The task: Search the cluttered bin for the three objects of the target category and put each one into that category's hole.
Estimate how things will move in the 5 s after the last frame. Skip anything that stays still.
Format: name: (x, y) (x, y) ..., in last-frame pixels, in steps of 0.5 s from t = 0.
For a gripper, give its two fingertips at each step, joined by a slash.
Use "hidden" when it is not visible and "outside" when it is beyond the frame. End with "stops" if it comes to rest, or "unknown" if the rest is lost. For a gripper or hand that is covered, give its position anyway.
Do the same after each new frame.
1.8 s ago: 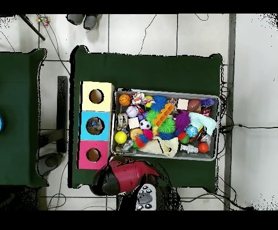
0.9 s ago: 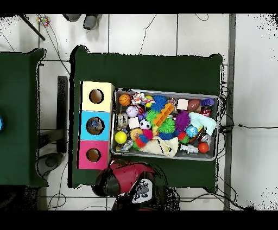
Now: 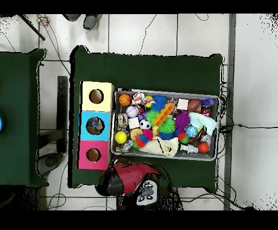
robot gripper: (121, 158)/(131, 159) (122, 154)/(131, 156) (122, 148)/(132, 150) (122, 142)/(131, 143) (120, 138)/(130, 140) (119, 139)/(129, 140) (119, 139)/(129, 141) (120, 139)/(130, 141) stops

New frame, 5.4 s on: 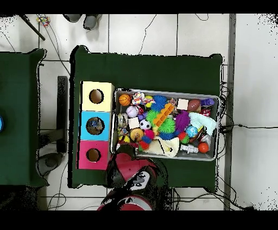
rainbow spiky toy: (146, 140) (152, 142) (151, 141) (149, 141) (149, 141) (149, 141) stops
robot gripper: (123, 138)/(132, 141) (132, 139)/(141, 142) (131, 143)/(141, 146) (131, 146)/(142, 149) (132, 147)/(142, 149) (134, 147)/(141, 149) (136, 148)/(140, 148) (136, 150)/(140, 151) (132, 160)/(136, 161) (130, 173)/(134, 174) (129, 178)/(133, 179)

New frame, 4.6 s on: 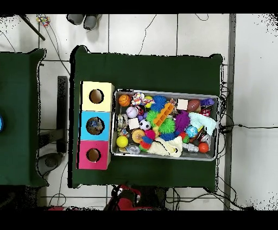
robot gripper: (129, 176)/(133, 177) (129, 179)/(133, 180) (130, 179)/(134, 180) (133, 176)/(137, 177) (135, 170)/(138, 172) (132, 163)/(136, 165) (130, 158)/(134, 159) (129, 158)/(133, 159) (128, 158)/(132, 159) (127, 158)/(131, 160) (126, 158)/(129, 159)

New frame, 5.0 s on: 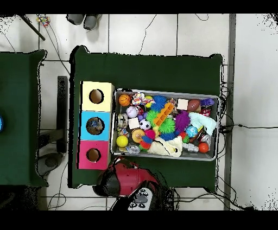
robot gripper: (126, 158)/(129, 159) (126, 158)/(129, 159) (126, 157)/(130, 158) (127, 154)/(130, 156) (127, 149)/(131, 151) (135, 144)/(138, 145) (145, 140)/(149, 142) (142, 139)/(146, 140) (132, 139)/(135, 141) (133, 142)/(136, 144) (146, 148)/(149, 150)

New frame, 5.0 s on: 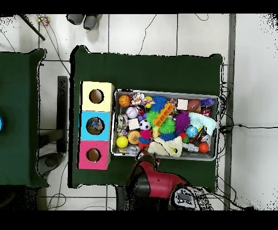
rainbow spiky toy: (144, 141) (144, 141) (144, 141) (144, 141) (144, 141) (144, 141) (145, 141) (145, 140) (146, 140) (152, 140) (154, 139)
robot gripper: (146, 148)/(149, 150) (147, 148)/(156, 154) (145, 148)/(154, 154) (138, 146)/(147, 152) (135, 145)/(145, 151) (136, 145)/(145, 151) (137, 143)/(146, 150) (138, 142)/(148, 148) (141, 142)/(149, 148) (148, 141)/(156, 147) (150, 140)/(158, 147)

